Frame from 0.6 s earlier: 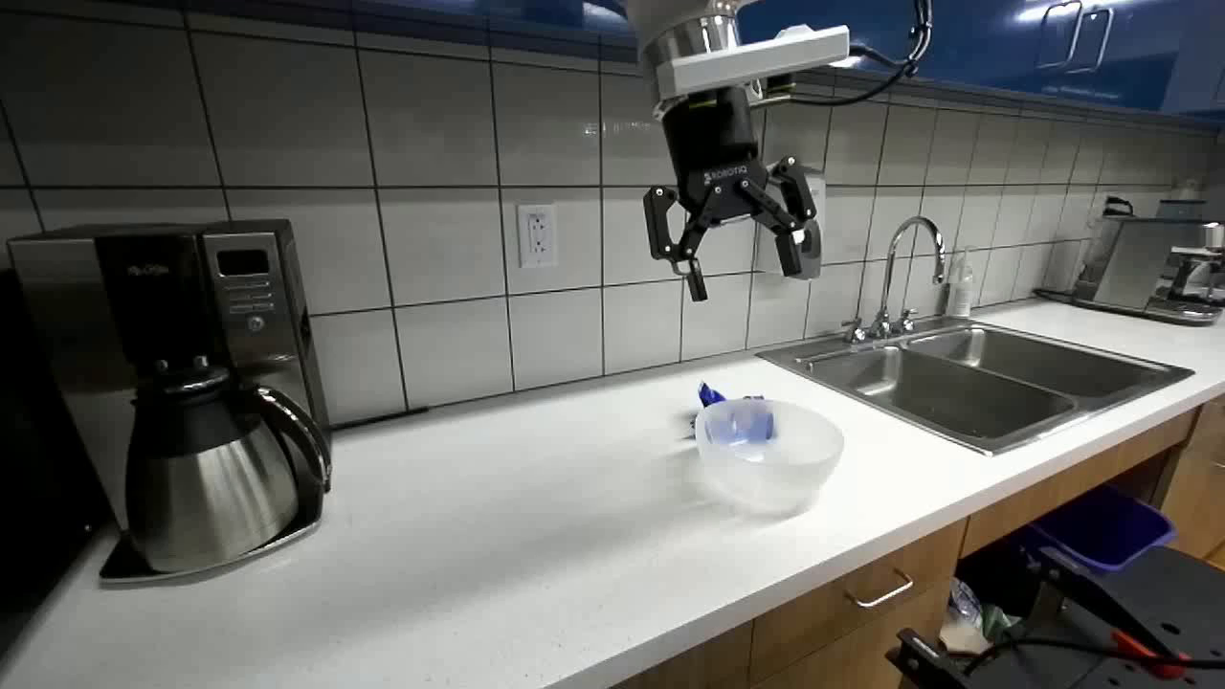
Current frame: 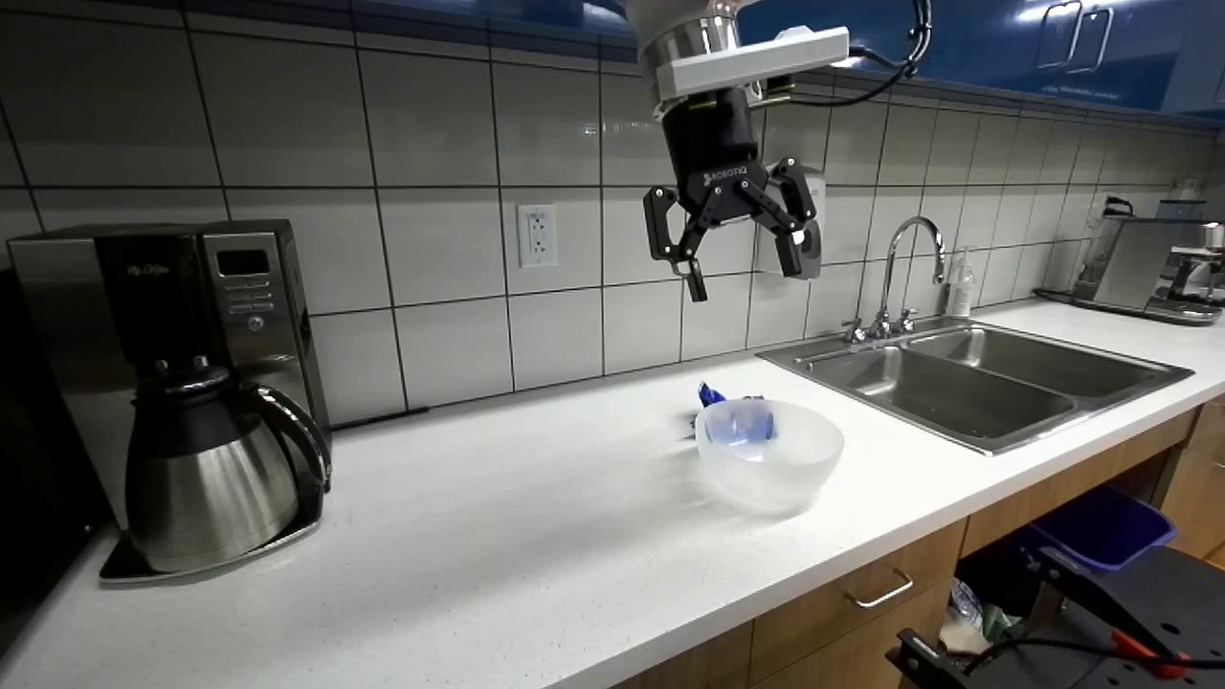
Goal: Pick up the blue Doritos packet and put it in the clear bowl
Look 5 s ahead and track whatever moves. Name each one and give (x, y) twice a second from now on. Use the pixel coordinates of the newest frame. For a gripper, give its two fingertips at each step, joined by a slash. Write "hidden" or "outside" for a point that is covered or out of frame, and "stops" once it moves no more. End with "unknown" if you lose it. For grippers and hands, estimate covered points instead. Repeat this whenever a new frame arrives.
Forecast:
gripper: (787, 276)/(705, 300) (808, 304)/(738, 327) (825, 329)/(763, 347) (806, 342)/(748, 357) (790, 354)/(734, 364) (785, 364)/(731, 370) (778, 377)/(725, 379) (771, 395)/(720, 394) (766, 406)/(716, 405) (762, 409)/(716, 407) (748, 411)/(733, 410)

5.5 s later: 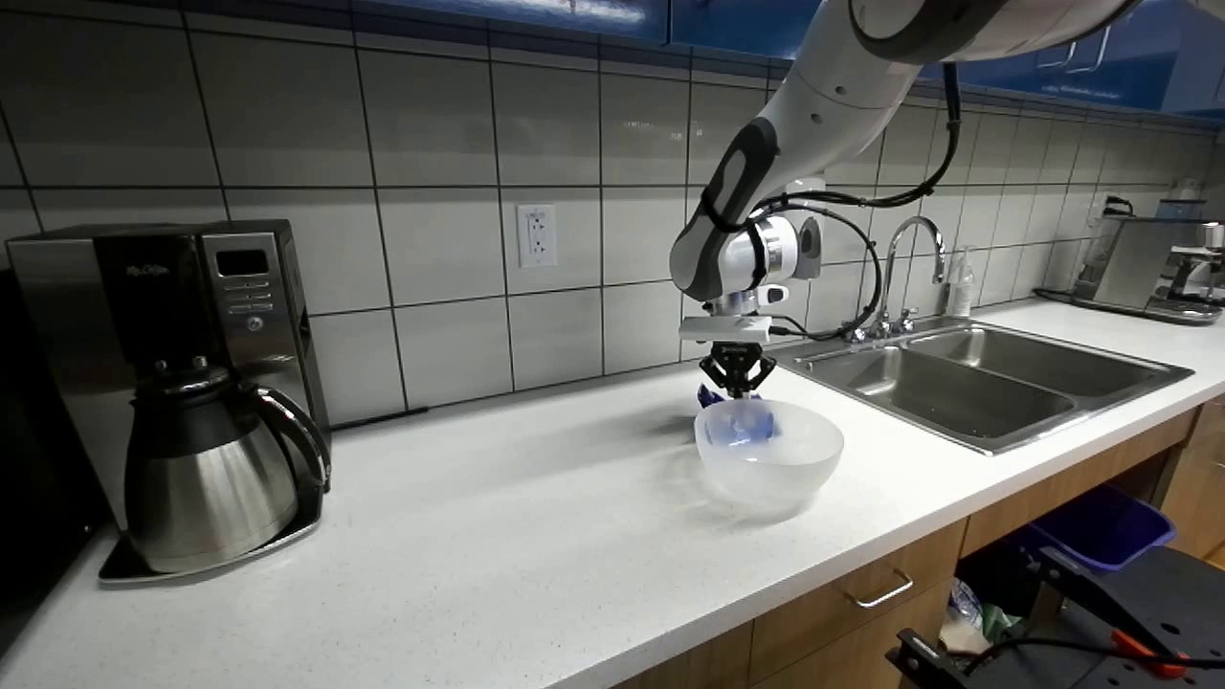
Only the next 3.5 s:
blue Doritos packet: (737, 417) (743, 397) (748, 358) (755, 356) (765, 371) (769, 396) (768, 427) (768, 459)
gripper: (742, 410)/(741, 410) (746, 389)/(746, 389) (749, 348)/(749, 348) (745, 331)/(744, 331) (754, 347)/(753, 347) (785, 387)/(785, 387) (790, 420)/(789, 420) (789, 401)/(756, 404)

